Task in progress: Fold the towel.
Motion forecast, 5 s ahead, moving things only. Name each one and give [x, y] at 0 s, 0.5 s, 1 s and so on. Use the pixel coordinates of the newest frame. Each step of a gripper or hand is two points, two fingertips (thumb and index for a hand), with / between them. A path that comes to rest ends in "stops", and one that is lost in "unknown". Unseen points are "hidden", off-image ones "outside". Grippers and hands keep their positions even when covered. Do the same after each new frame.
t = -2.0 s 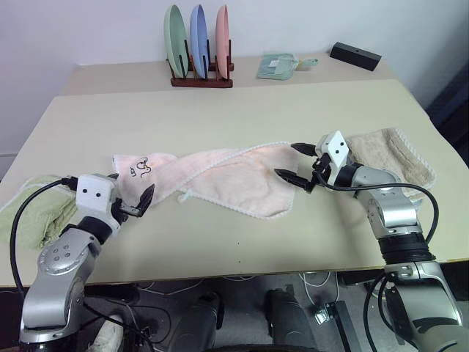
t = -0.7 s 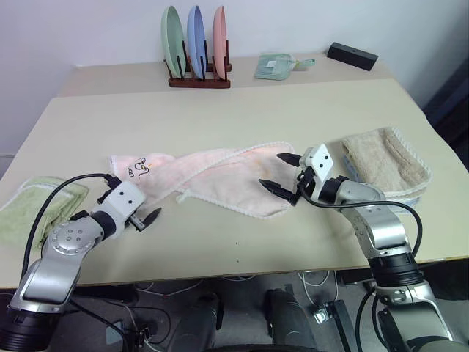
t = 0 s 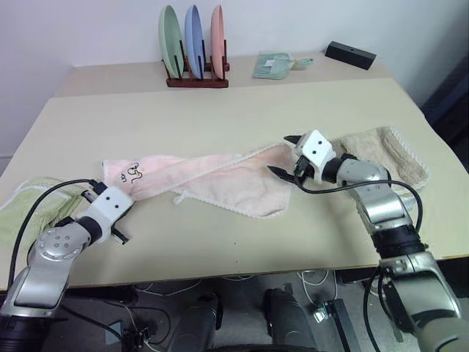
pink towel: [210, 178] [205, 181] [193, 117] [187, 79] [211, 170] [216, 184] [214, 179] [213, 177] stops
left gripper: [126, 197]/[133, 202] [126, 206]/[129, 208] [99, 114]/[102, 117] [86, 67]/[90, 72] [117, 207]/[119, 210] [120, 192]/[122, 195] [132, 174]/[134, 177] [117, 166]/[133, 173] [103, 160]/[131, 174] [122, 158]/[149, 177] [202, 172]/[222, 200]
right gripper: [284, 137]/[267, 166] [269, 137]/[264, 156] [295, 63]/[292, 74] [311, 24]/[310, 29] [309, 175]/[309, 180] [295, 161]/[295, 166] [288, 153]/[288, 157] [295, 142]/[291, 154] [305, 145]/[293, 165] [302, 181]/[282, 195] [282, 185]/[282, 188]

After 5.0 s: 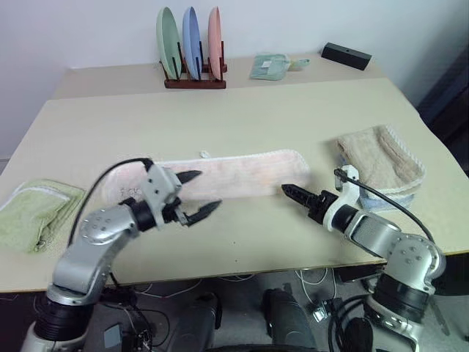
pink towel: [210, 177] [210, 177] [246, 174] [220, 180] [218, 180] [218, 180] [218, 181] [217, 181] [205, 177] [175, 169] [196, 179]
left gripper: [202, 172]/[222, 200] [218, 183]/[237, 213] [209, 183]/[230, 210] [171, 180]/[196, 198] [171, 193]/[197, 209] [170, 207]/[197, 217] [156, 213]/[184, 211] [169, 183]/[173, 182] [147, 174]/[149, 178] [133, 148]/[136, 152] [205, 183]/[213, 189]
right gripper: [282, 185]/[282, 188] [298, 175]/[300, 180] [317, 160]/[318, 165] [248, 178]/[247, 182] [253, 157]/[252, 161] [250, 155]/[248, 160] [248, 151]/[241, 163] [233, 145]/[221, 182] [230, 155]/[220, 193] [235, 158]/[225, 195] [239, 157]/[229, 189]

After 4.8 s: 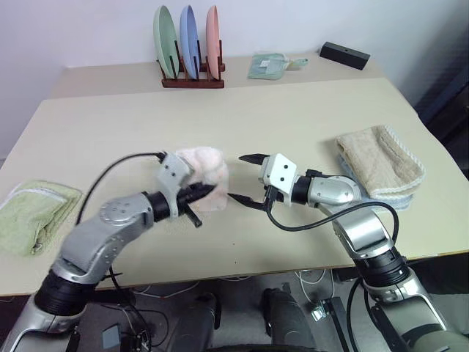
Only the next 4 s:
pink towel: [196, 179] [195, 180] [194, 181] [194, 183] [199, 183] [204, 181] [139, 139] [49, 184] [32, 198]
left gripper: [213, 184]/[216, 186] [194, 180]/[208, 193] [171, 163]/[177, 167] [175, 173]/[177, 175] [182, 180]/[184, 182] [188, 183]/[190, 186] [121, 141]/[124, 144] [34, 201]/[36, 204] outside
right gripper: [238, 158]/[227, 194] [241, 157]/[231, 182] [212, 157]/[209, 164] [210, 171]/[208, 176] [215, 168]/[210, 189] [220, 160]/[212, 200] [219, 157]/[211, 198] [219, 159]/[212, 200] [220, 161]/[214, 203]
human hand: outside outside outside [455, 111]/[459, 115] [454, 114]/[459, 117] [453, 117]/[458, 120] outside [459, 117]/[462, 122] [439, 111]/[442, 116]

